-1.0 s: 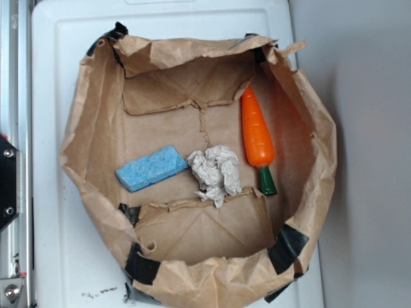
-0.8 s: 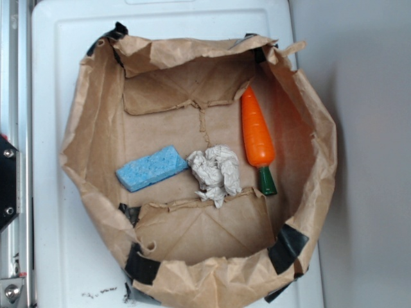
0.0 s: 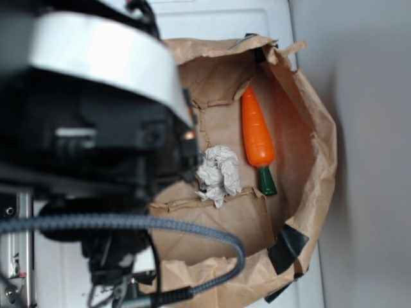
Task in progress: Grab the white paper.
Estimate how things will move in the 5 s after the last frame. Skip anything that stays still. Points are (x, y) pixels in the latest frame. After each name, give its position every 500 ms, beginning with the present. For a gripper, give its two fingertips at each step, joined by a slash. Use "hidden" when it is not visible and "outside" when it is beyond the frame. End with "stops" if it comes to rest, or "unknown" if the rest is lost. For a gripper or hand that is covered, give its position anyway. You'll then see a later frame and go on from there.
black robot gripper: (137, 74)/(143, 241) (138, 73)/(144, 239) (140, 80)/(148, 215) (148, 102)/(159, 207) (162, 133)/(173, 221) (188, 153)/(200, 233) (222, 160)/(234, 234) (207, 158)/(215, 232) (205, 132)/(215, 218) (206, 94)/(213, 197) (204, 99)/(211, 187)

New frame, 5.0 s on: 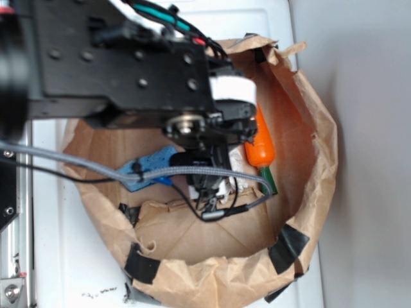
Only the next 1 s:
black robot gripper: (204, 99)/(211, 187) (202, 125)/(209, 197) (200, 136)/(205, 202)

